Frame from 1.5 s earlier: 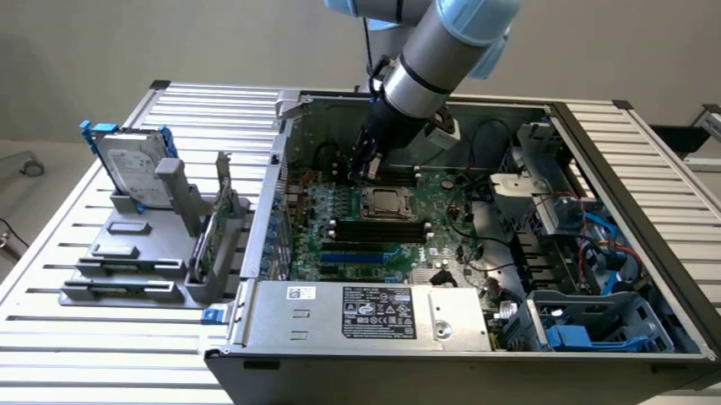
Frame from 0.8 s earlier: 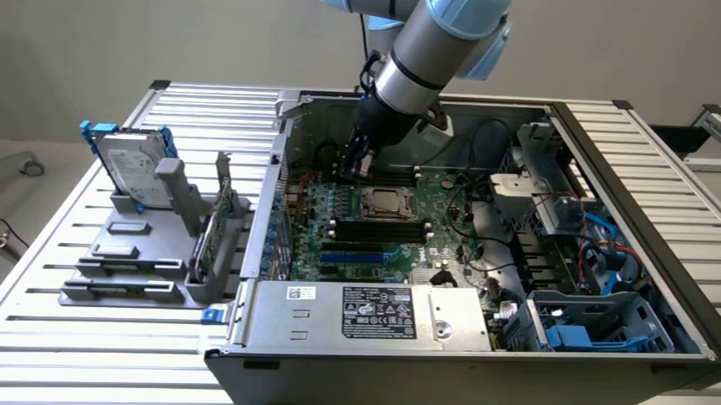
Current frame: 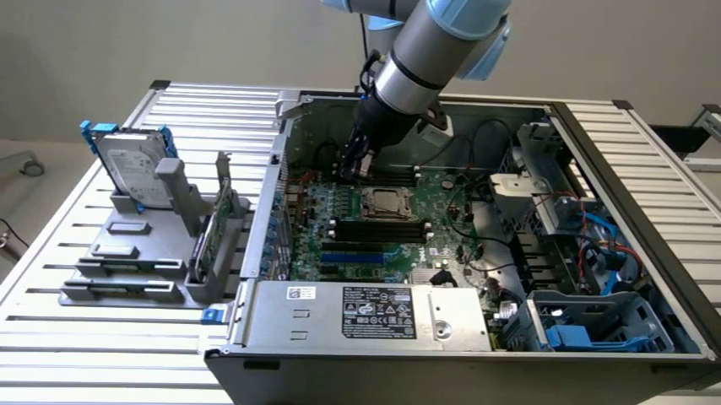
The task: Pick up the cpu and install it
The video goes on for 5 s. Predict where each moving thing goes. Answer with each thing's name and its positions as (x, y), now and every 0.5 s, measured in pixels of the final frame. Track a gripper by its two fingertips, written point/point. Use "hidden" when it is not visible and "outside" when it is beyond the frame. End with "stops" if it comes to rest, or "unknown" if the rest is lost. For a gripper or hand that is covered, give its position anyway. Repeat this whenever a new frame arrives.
gripper: (340, 180)/(340, 180) (340, 180)/(340, 180) (337, 181)/(337, 180) (325, 180)/(325, 180) (323, 177)/(323, 177) (323, 173)/(323, 173) (324, 171)/(324, 170) (326, 169)/(326, 168) (328, 166)/(328, 166) (330, 164)/(330, 164) (333, 163)/(333, 163)

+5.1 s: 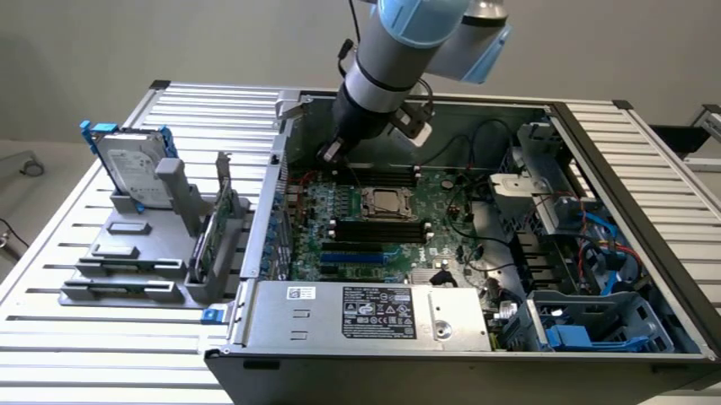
metal CPU socket lever: (356, 177) (356, 177) (357, 176) (360, 175) (362, 174) (364, 173) (373, 175) stops
gripper: (334, 163)/(334, 163) (335, 160)/(335, 160) (338, 159)/(339, 159) (343, 159)/(343, 158) (348, 159)/(349, 158) (355, 159)/(356, 158) (363, 159)/(363, 159) (368, 160)/(368, 160) (368, 163)/(369, 163) (369, 167)/(369, 167) (369, 169)/(370, 169)

